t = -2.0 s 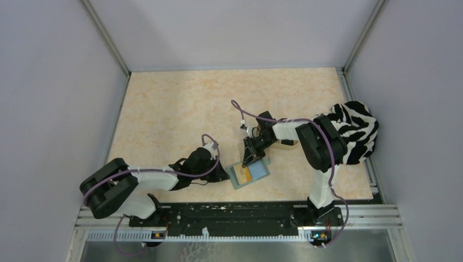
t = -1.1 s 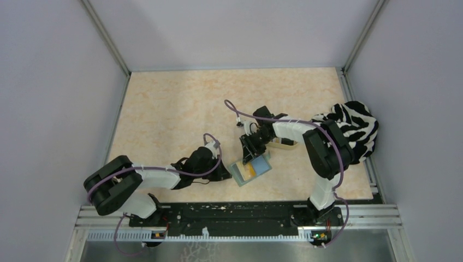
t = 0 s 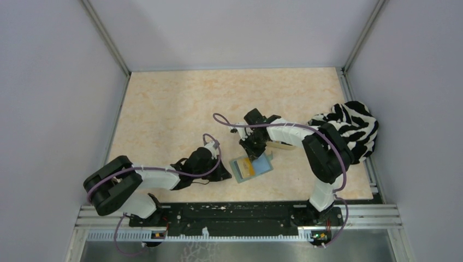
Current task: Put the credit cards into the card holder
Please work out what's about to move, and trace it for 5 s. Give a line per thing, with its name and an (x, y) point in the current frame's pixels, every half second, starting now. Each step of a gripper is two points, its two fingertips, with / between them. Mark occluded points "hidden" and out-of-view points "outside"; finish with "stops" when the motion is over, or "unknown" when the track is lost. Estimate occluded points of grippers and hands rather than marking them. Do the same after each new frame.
robot's left gripper: (231, 175)/(231, 175) (233, 175)/(233, 175) (232, 175)/(232, 175) (233, 175)/(233, 175) (230, 174)/(230, 174) (217, 175)/(227, 173) (228, 176)/(235, 172) (233, 176)/(238, 172) (233, 175)/(238, 172) (236, 175)/(240, 174) (242, 165)/(246, 165)

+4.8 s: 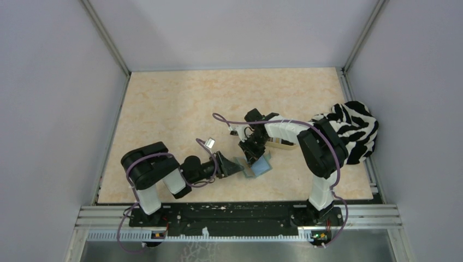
robot's left gripper: (240, 168)/(244, 167) (246, 161)/(249, 161) (251, 158)/(254, 158) (254, 158)/(257, 158) (254, 159)/(256, 158) (254, 159)/(256, 159) (255, 159)/(256, 159) (252, 159)/(253, 158) stops
robot's right gripper: (249, 166)/(249, 166) (252, 156)/(253, 156) (263, 145)/(264, 144) (268, 148)/(270, 147) (270, 151)/(270, 151) (270, 153)/(271, 152) (268, 151)/(268, 151) (253, 148)/(253, 148) (255, 146)/(257, 144) (255, 148)/(254, 138) (256, 149)/(256, 142)

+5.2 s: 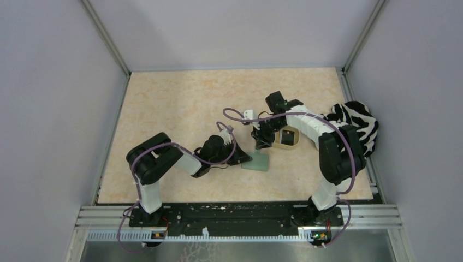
robot's right gripper: (256, 148)/(256, 142) (257, 149)/(257, 147) (256, 146)/(256, 146) (255, 146)/(256, 144) (256, 146)/(256, 145) (256, 148)/(256, 148) (256, 148)/(256, 148) (259, 155)/(259, 155) stops

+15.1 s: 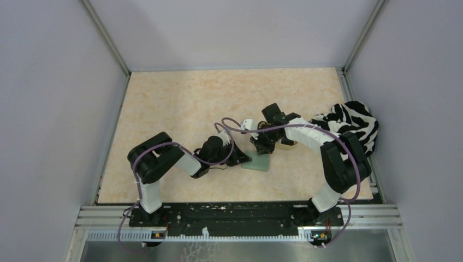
robot's left gripper: (251, 159)/(251, 159) (251, 159)/(251, 159) (251, 158)/(251, 158) (251, 159)/(251, 159) (251, 159)/(251, 159) (251, 159)/(251, 159) (251, 159)/(251, 159) (251, 159)/(251, 159) (251, 159)/(251, 159) (245, 148)/(246, 148) (205, 121)/(220, 127)
robot's right gripper: (258, 154)/(258, 154) (257, 156)/(257, 156) (257, 157)/(257, 157) (257, 158)/(257, 158) (257, 158)/(257, 158) (257, 158)/(257, 158) (257, 159)/(257, 159) (257, 160)/(257, 160) (257, 164)/(256, 157) (267, 147)/(272, 129) (288, 104)/(306, 92)

